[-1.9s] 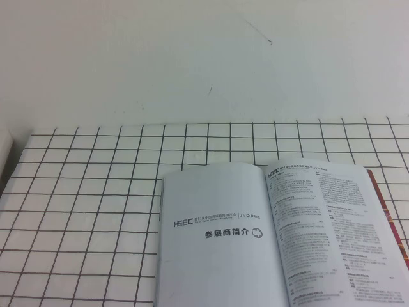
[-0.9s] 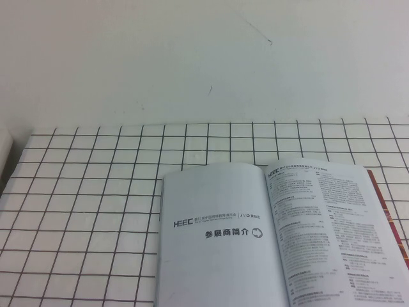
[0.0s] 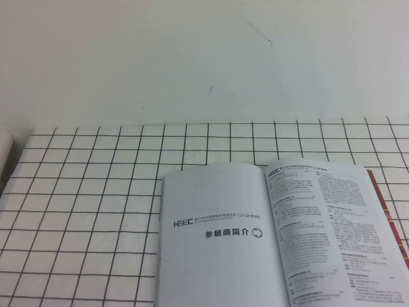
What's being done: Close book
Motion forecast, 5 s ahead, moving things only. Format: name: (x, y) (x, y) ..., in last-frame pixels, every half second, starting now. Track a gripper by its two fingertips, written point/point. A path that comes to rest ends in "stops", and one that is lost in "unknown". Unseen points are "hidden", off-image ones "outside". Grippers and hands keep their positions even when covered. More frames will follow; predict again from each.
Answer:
right gripper: outside outside outside outside outside outside outside outside outside (283, 236)/(289, 244) (285, 246)/(291, 254)

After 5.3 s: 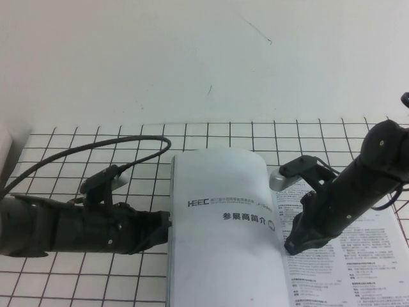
white HEEC catalog book: (284, 234) (302, 226) (326, 228) (336, 234) (341, 239) stops
left gripper: (181, 229)/(181, 237) (238, 196)/(238, 203) (271, 175)/(271, 185) (239, 161)/(237, 174) (183, 160)/(179, 176) (96, 212)/(94, 225) (100, 228)/(96, 240) (96, 230)/(93, 242) outside outside outside
right gripper: (285, 246)/(291, 254) (287, 243)/(293, 252) (297, 192)/(304, 201) outside outside outside outside outside outside outside outside

